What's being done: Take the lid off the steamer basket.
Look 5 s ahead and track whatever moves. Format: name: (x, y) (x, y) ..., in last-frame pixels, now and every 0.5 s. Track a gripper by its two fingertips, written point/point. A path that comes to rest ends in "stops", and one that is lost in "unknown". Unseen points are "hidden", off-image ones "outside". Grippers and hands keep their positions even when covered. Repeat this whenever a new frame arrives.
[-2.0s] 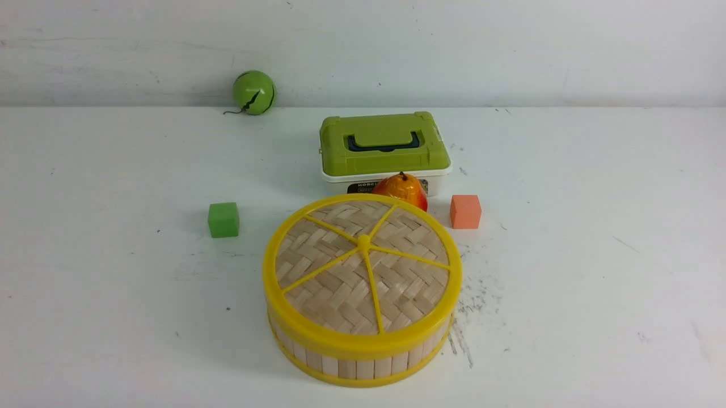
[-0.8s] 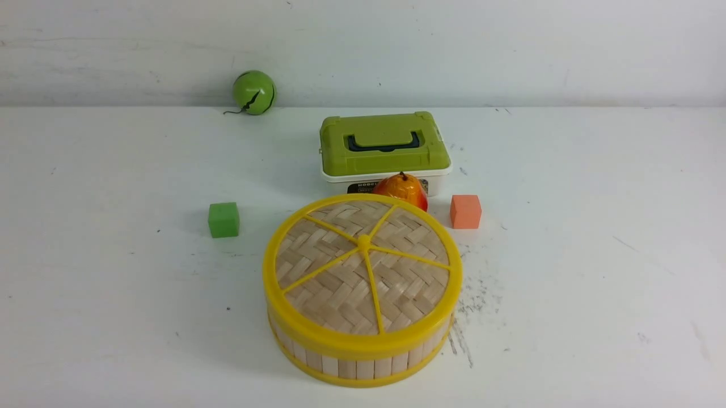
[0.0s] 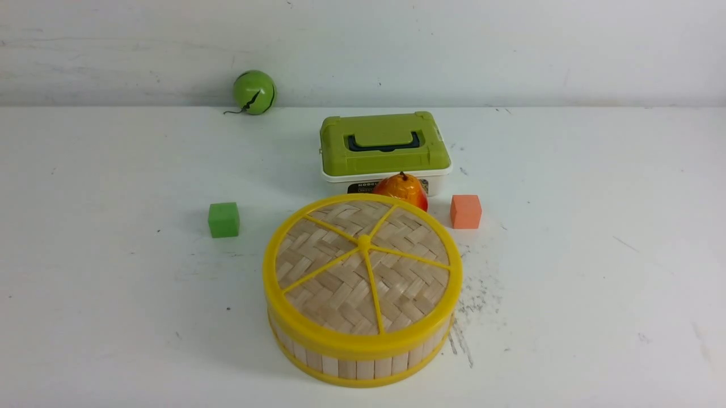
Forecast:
woven steamer lid with yellow rim: (363, 270) (363, 270) (363, 270) (363, 270) (363, 270) (363, 270) (363, 270) (363, 270) (357, 201) (522, 173) (642, 312)
robot's right gripper: outside outside outside outside (607, 217)/(608, 216) (417, 194)/(420, 191) (349, 238)/(376, 215) (355, 252)/(368, 241) (355, 179)/(364, 172) (561, 133)/(573, 126) (652, 279)/(664, 276)

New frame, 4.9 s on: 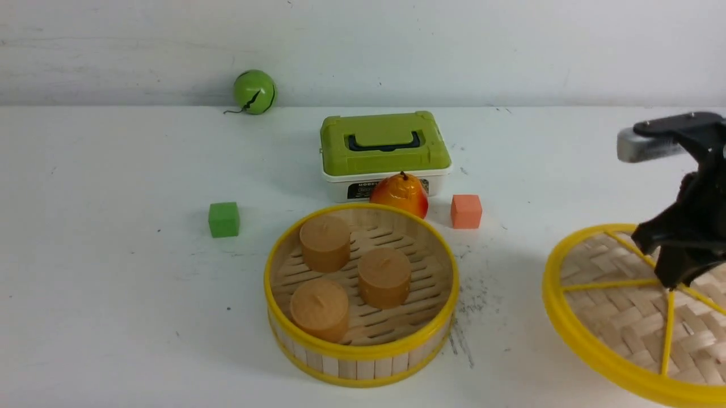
woven steamer lid with yellow rim: (658, 314) (597, 305) (592, 312) stops
robot's right gripper: (664, 276)/(676, 273) (598, 277)/(608, 275) (582, 285)/(614, 279) (673, 206)/(684, 204) outside outside outside outside outside outside outside

